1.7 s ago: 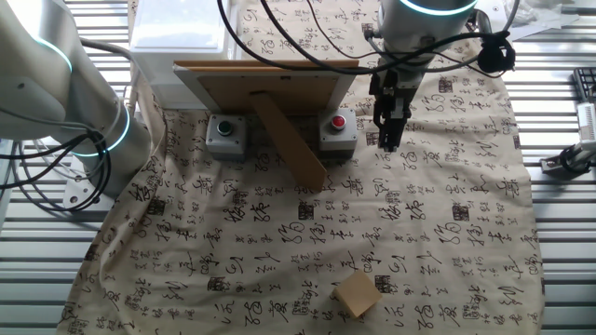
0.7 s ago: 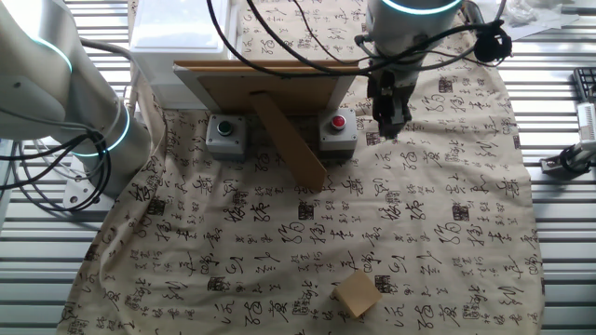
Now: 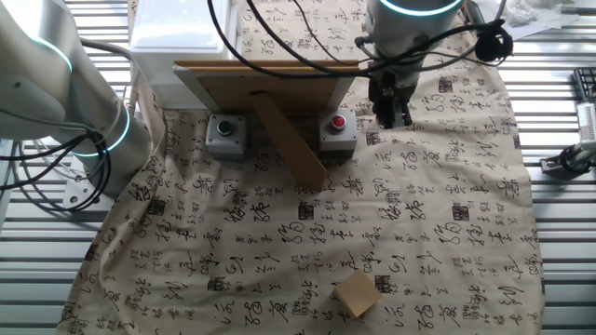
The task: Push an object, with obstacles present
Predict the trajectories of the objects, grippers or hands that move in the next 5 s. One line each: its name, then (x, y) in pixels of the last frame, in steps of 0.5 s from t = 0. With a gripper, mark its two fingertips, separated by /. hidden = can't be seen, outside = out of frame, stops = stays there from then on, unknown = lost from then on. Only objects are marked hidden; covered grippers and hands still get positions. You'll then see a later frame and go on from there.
gripper: (381, 118)/(382, 121) (382, 119)/(382, 119) (382, 119)/(382, 119) (383, 119)/(383, 119) (387, 125)/(387, 125) (389, 176)/(389, 176) (358, 226)/(358, 226) (338, 273)/(338, 273) stops

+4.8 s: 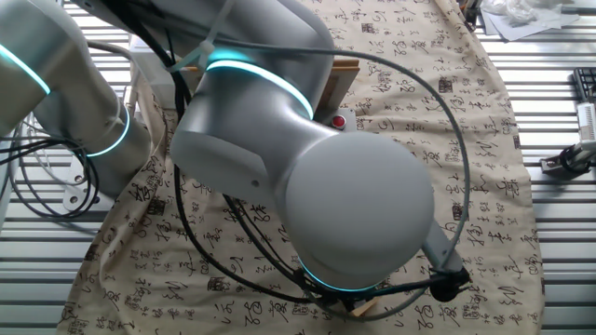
gripper: (337, 273)/(337, 273) (337, 274)/(337, 274) (337, 274)/(337, 274) (337, 273)/(337, 273) (337, 286)/(337, 286) (336, 299)/(336, 299) (335, 306)/(335, 306) stops

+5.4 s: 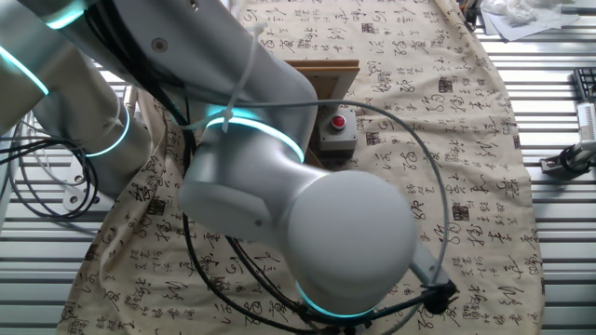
gripper: (335, 306)/(335, 306) (334, 308)/(334, 308) (341, 316)/(341, 316) (344, 312)/(344, 312) (347, 304)/(347, 304) (355, 294)/(355, 294) (359, 297)/(359, 297) stops

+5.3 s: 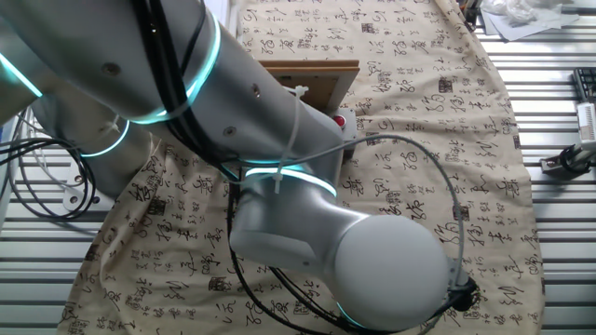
tan wooden cube: hidden hidden hidden hidden (410, 249) (413, 239) (417, 218) (417, 201) (416, 194) (413, 189) (412, 186)
gripper: (359, 297)/(359, 297) (358, 297)/(358, 297) (372, 289)/(372, 289) (383, 277)/(383, 277) (398, 264)/(398, 264) (415, 243)/(415, 243) (429, 224)/(429, 224) (436, 211)/(436, 211) (436, 203)/(436, 203) (443, 200)/(443, 200) (440, 204)/(440, 204)

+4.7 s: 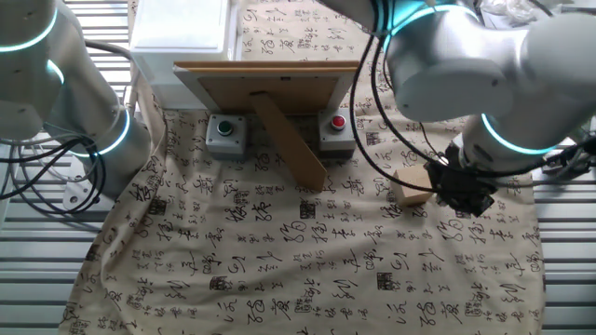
tan wooden cube: (412, 186) (412, 186) (412, 186) (412, 186) (412, 186) (412, 186) (412, 186) (412, 186) (411, 185) (413, 182) (413, 171)
gripper: (441, 200)/(441, 200) (438, 208)/(438, 208) (425, 225)/(425, 225) (428, 225)/(428, 225) (430, 221)/(430, 221) (427, 219)/(427, 219) (427, 219)/(427, 219) (427, 219)/(427, 219) (421, 210)/(421, 210) (427, 197)/(427, 197) (433, 179)/(433, 179)

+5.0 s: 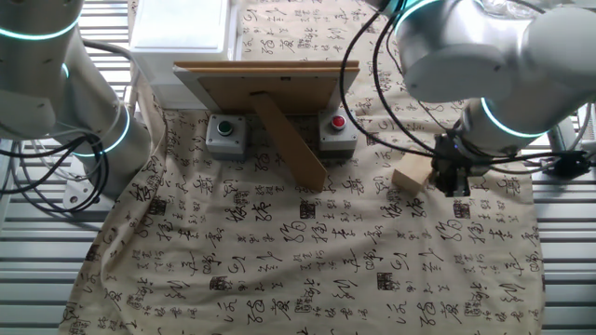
tan wooden cube: (413, 171) (413, 171) (413, 171) (413, 171) (413, 171) (413, 171) (413, 171) (413, 171) hidden (413, 171) (422, 158)
gripper: (434, 180)/(434, 180) (431, 189)/(431, 189) (421, 217)/(421, 217) (418, 220)/(418, 220) (418, 220)/(418, 220) (417, 220)/(417, 220) (418, 219)/(418, 219) (414, 215)/(414, 215) (395, 201)/(395, 201) (398, 181)/(398, 181) (411, 160)/(411, 160)

